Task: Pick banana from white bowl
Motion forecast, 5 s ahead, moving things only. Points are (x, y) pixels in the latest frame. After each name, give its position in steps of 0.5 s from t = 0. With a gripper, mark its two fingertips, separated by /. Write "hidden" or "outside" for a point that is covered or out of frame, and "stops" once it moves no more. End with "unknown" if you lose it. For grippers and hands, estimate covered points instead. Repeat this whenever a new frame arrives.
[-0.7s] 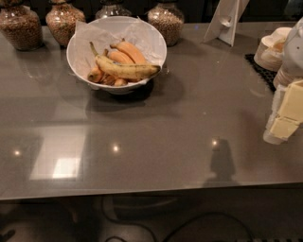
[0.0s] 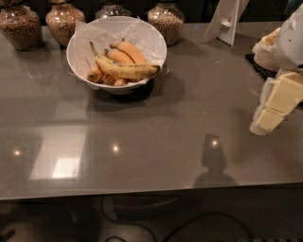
robot gripper: (261, 131)/(254, 129) (224, 108)/(217, 106) (186, 86)/(180, 83) (170, 81)/(165, 78) (153, 77)/(149, 73) (136, 72)/(132, 68) (116, 68)/(114, 63) (111, 67)/(114, 57) (113, 74)/(115, 60) (116, 81)/(119, 65) (120, 82)/(122, 65)

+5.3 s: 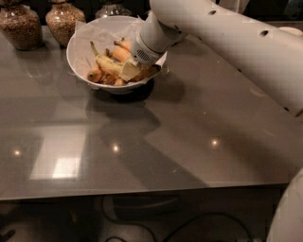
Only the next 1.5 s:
spotted yellow banana: (125, 69) (127, 69) (128, 69) (125, 62)
robot gripper: (123, 80)/(124, 65) (124, 79)/(125, 65) (125, 78)/(126, 64) (124, 72)/(125, 58)

